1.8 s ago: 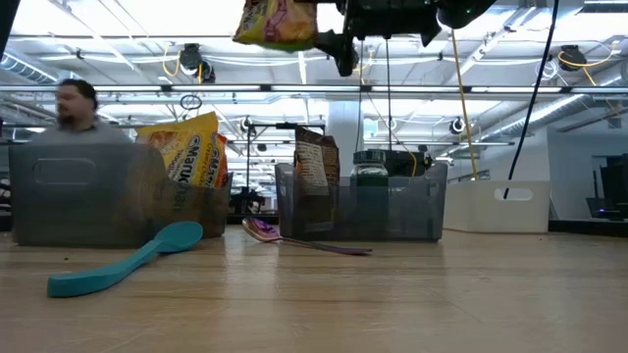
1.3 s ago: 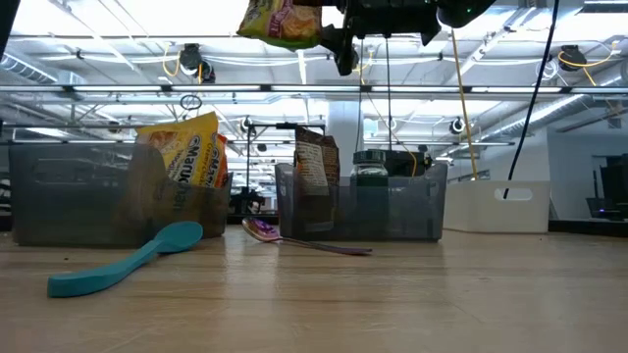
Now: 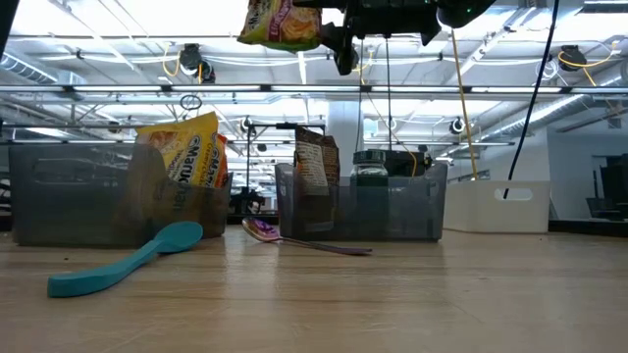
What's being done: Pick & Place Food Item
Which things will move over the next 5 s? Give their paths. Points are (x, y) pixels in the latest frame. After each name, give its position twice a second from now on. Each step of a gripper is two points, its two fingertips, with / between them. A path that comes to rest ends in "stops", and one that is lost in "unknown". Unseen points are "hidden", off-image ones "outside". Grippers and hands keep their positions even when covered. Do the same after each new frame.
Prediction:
green and pink ramen packet: (282, 13) (281, 6) (283, 6) (285, 6) (286, 8) (287, 11) (289, 15) (287, 18) (274, 19) (249, 9) (262, 27)
robot's right gripper: (295, 2)/(295, 25) outside/(293, 9) outside/(293, 1) outside/(295, 7) outside/(296, 10) outside/(296, 11) outside/(297, 14) outside/(297, 16) outside/(300, 30) (311, 6)/(309, 41) outside/(308, 37)

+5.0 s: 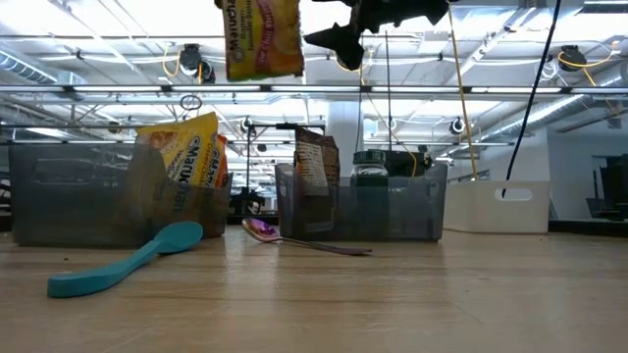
green and pink ramen packet: (262, 27) (205, 30) (137, 33) (128, 55) (133, 82) (136, 109) (136, 136) (146, 146) (150, 150) (149, 156) (147, 167)
robot's left gripper: outside outside outside (130, 27)/(130, 27) (151, 25)/(151, 25) (149, 61)/(149, 61) (144, 91)/(144, 91) (161, 103)/(161, 103) (166, 106)/(166, 106) (168, 111)/(167, 110) (175, 114)/(175, 114)
robot's right gripper: outside/(308, 37) (310, 10)/(308, 52) (291, 12)/(296, 50) (287, 6)/(296, 48) (287, 7)/(296, 49) (287, 7)/(296, 49) (287, 8)/(296, 50) (288, 11)/(297, 53) stops

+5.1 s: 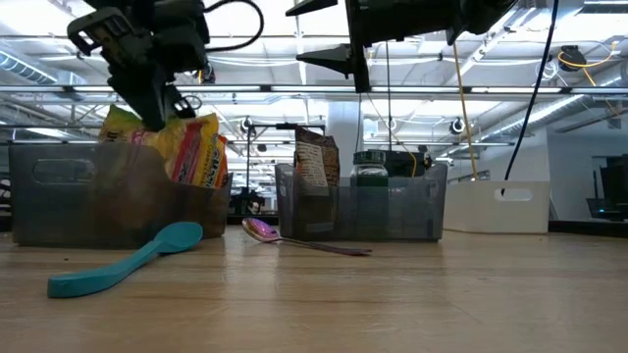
green and pink ramen packet: (146, 169) (154, 160) (153, 168) (150, 177) (147, 179) stops
robot's left gripper: (165, 129)/(165, 129) (172, 120)/(172, 120) (169, 132)/(169, 132) (176, 132)/(172, 129) (180, 128)/(174, 121) (211, 37)/(208, 28) outside outside outside outside outside
robot's right gripper: (288, 14)/(298, 55) (289, 16)/(298, 57) (289, 17)/(299, 57) (289, 17)/(299, 57) (289, 17)/(299, 58) (291, 26)/(301, 64) (295, 36)/(307, 70) (295, 28)/(305, 64) outside outside outside/(291, 46)

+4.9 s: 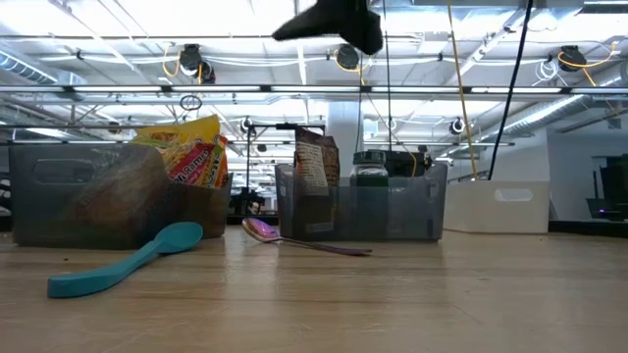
iridescent metal spoon: (296, 239) (296, 239) (296, 239) (296, 239) (296, 239) (296, 239) (294, 240) (293, 223) (294, 195) (303, 87) (344, 13)
robot's right gripper: outside/(279, 27) (298, 33)/(334, 74) (307, 131)/(346, 160) (282, 171)/(318, 184) (281, 193)/(315, 198) (287, 243)/(321, 241) (303, 263)/(318, 262) (310, 263)/(311, 263) (305, 196)/(306, 196) (311, 80)/(312, 80) (347, 3)/(347, 3)

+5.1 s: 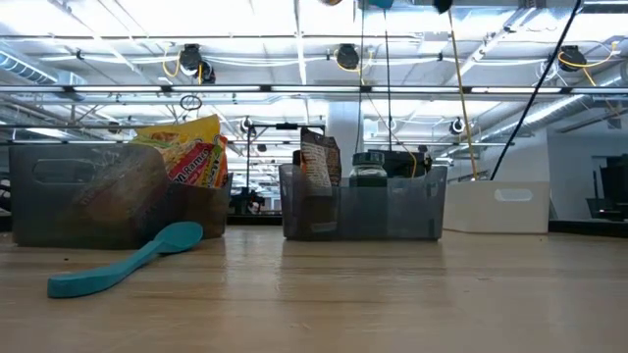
iridescent metal spoon: (353, 1) (402, 1) (451, 52) (487, 84) (480, 84) (444, 60) (408, 35) hidden hidden hidden hidden
robot's left gripper: outside outside outside outside outside outside (295, 21)/(297, 10) (338, 28)/(339, 16) (341, 20)/(340, 1) (342, 17)/outside (342, 19)/outside
robot's right gripper: outside (408, 2)/(408, 2) (449, 53)/(449, 53) (489, 89)/(489, 89) (492, 101)/(492, 101) (452, 105)/(452, 105) (405, 42)/(405, 42) (371, 1)/(371, 1) outside outside (341, 4)/(341, 4)

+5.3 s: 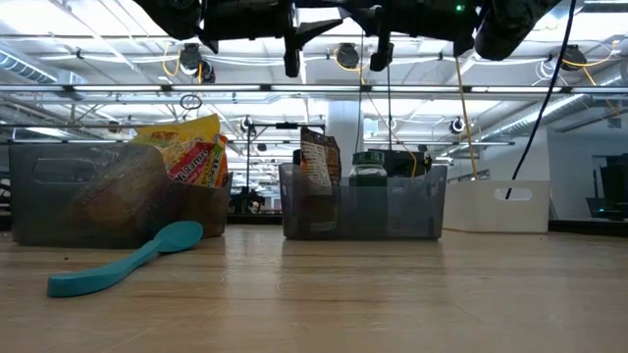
iridescent metal spoon: hidden hidden hidden hidden hidden hidden hidden (347, 7) (405, 31) (440, 87) (463, 139)
robot's left gripper: (342, 18)/(341, 2) (342, 14)/(342, 12) (341, 11)/(341, 10) (339, 5)/(339, 5) (336, 12)/(336, 12) (336, 15)/(336, 14) (335, 16)/(335, 13) (331, 16)/outside outside stops
robot's right gripper: (340, 7)/(340, 7) (339, 9)/(339, 9) (339, 8)/(339, 8) outside/(338, 19) outside/(328, 15) outside/(323, 10) (325, 6)/(325, 6) (333, 9)/(333, 9) (394, 39)/(394, 39) (438, 99)/(438, 99) (459, 156)/(459, 156)

